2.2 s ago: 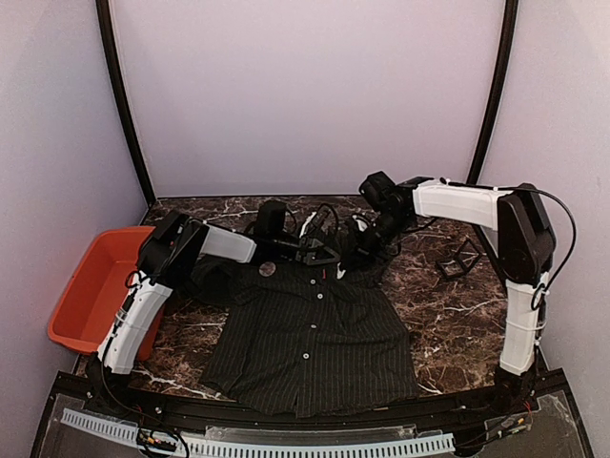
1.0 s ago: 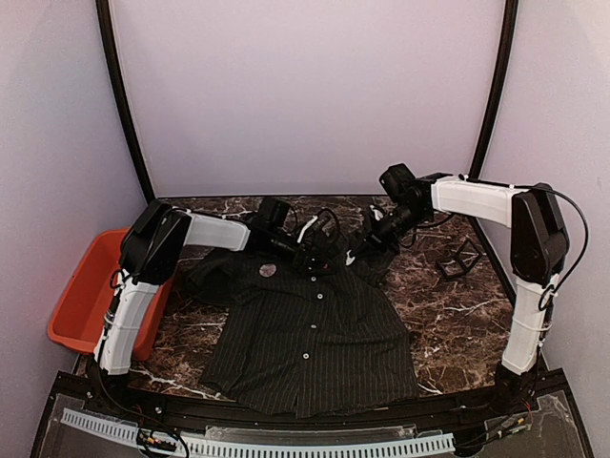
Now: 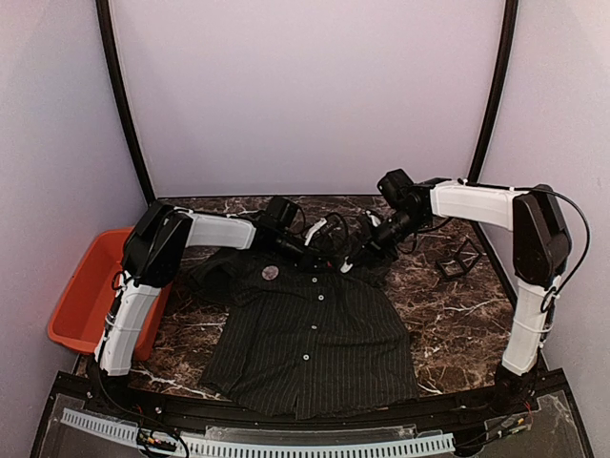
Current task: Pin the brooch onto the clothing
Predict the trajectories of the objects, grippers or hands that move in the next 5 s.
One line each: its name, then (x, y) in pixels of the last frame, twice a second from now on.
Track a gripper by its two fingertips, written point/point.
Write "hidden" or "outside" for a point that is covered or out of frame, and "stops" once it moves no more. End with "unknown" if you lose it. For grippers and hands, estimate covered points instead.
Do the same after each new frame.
robot's left gripper: (337, 269)/(337, 269) (333, 266)/(336, 274) (329, 260)/(327, 271) (336, 255)/(332, 267) (341, 259)/(335, 270) (341, 261)/(335, 270) (339, 261)/(333, 268) (340, 266)/(335, 272) stops

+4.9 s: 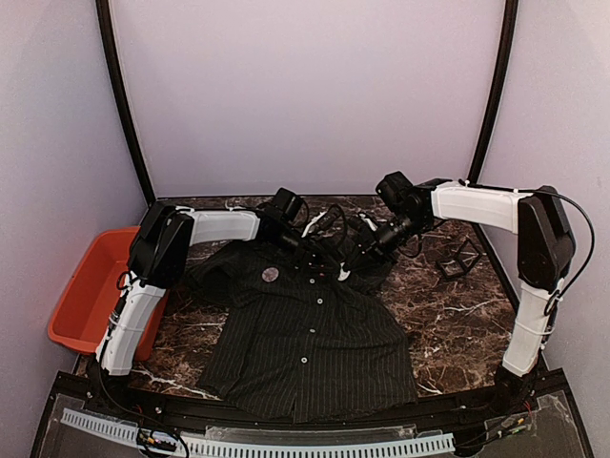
robot's left gripper: (344, 266)/(339, 271) (344, 268)/(339, 273) (345, 268)/(341, 273) (345, 269)/(342, 276) (342, 266)/(338, 274) (339, 259)/(334, 271) (331, 251)/(326, 263) (286, 213)/(297, 218) (277, 217)/(293, 225) (269, 225)/(285, 239) (268, 236)/(281, 252)
robot's right gripper: (344, 270)/(345, 270) (344, 270)/(344, 270) (345, 270)/(345, 270) (345, 270)/(346, 270) (346, 271)/(346, 271) (345, 268)/(345, 268) (353, 271)/(354, 271) (352, 257)/(353, 257) (337, 246)/(364, 242) (371, 241)/(395, 238) (365, 255)/(387, 253)

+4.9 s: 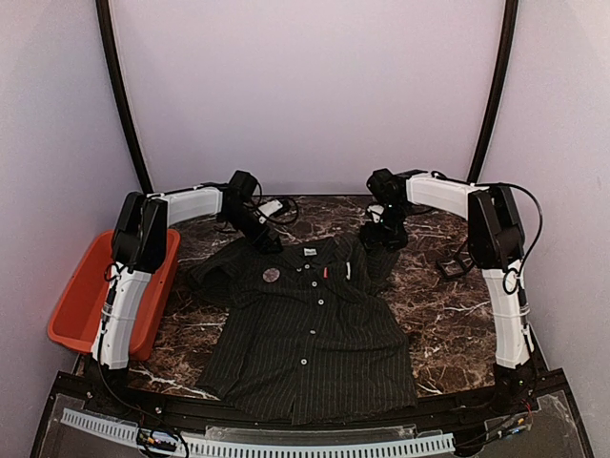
black pinstriped shirt: (307, 332) (307, 331) (307, 326) (300, 312) (295, 303) (295, 303) (296, 304) (302, 305) (304, 301) (308, 294) (309, 291)
dark round brooch with shiny rim: (348, 271) (348, 269) (349, 262) (341, 252) (335, 246) (335, 246) (336, 246) (344, 250) (347, 249) (344, 242) (343, 239)
pinkish round brooch: (271, 275) (270, 274) (268, 266) (260, 253) (254, 245) (254, 245) (255, 245) (262, 245) stops
robot's left gripper: (268, 235)/(281, 252) (280, 248)/(281, 249) (269, 236)/(269, 236) (259, 214)/(260, 214) (250, 213)/(269, 223) (247, 213)/(268, 224) (247, 215)/(263, 224) (255, 223)/(255, 224) (256, 219)/(257, 219) (252, 214)/(254, 215) (228, 208)/(254, 217)
robot's right gripper: (365, 253)/(388, 251) (375, 260)/(377, 260) (403, 259)/(403, 259) (422, 254)/(422, 254) (390, 208)/(411, 210) (362, 222)/(380, 221) (367, 235)/(369, 235) (391, 234)/(391, 234) (392, 213)/(392, 213) (385, 191)/(390, 191) (388, 208)/(400, 208)

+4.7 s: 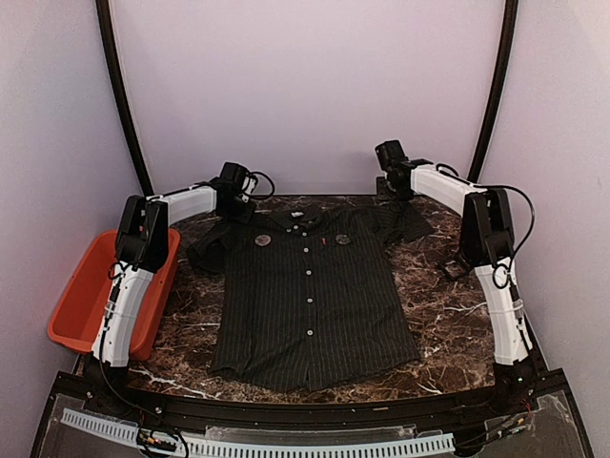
black pinstriped shirt: (309, 291) (309, 291) (309, 291) (309, 291) (307, 295) (304, 302) stops
robot's left gripper: (240, 212)/(250, 216) (232, 210)/(258, 220) (263, 196)/(287, 205) (267, 218)/(282, 224) (268, 210)/(283, 217) (273, 217)/(288, 224) (268, 209)/(277, 208) (272, 222)/(279, 220) (265, 228)/(276, 226) (272, 225)/(278, 224) (280, 217)/(281, 217)
robot's right gripper: (388, 193)/(400, 193) (376, 220)/(388, 219) (307, 268)/(310, 267) (301, 301)/(303, 300) (298, 311)/(298, 311) (298, 319)/(298, 319) stops

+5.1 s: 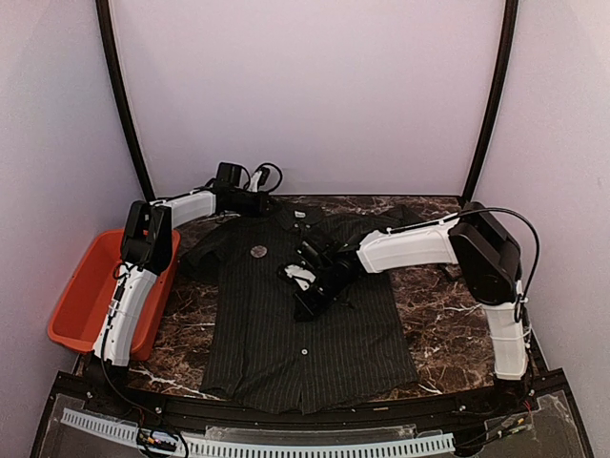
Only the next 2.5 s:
robot's left gripper: (281, 209)/(281, 209) (280, 209)/(285, 210) (265, 208)/(287, 209) (241, 150)/(269, 150) (205, 168)/(235, 168) (174, 240)/(202, 250)
robot's right gripper: (299, 321)/(299, 321) (300, 322)/(300, 322) (305, 321)/(318, 313) (309, 271)/(328, 263) (374, 225)/(407, 219) (444, 235)/(485, 234)

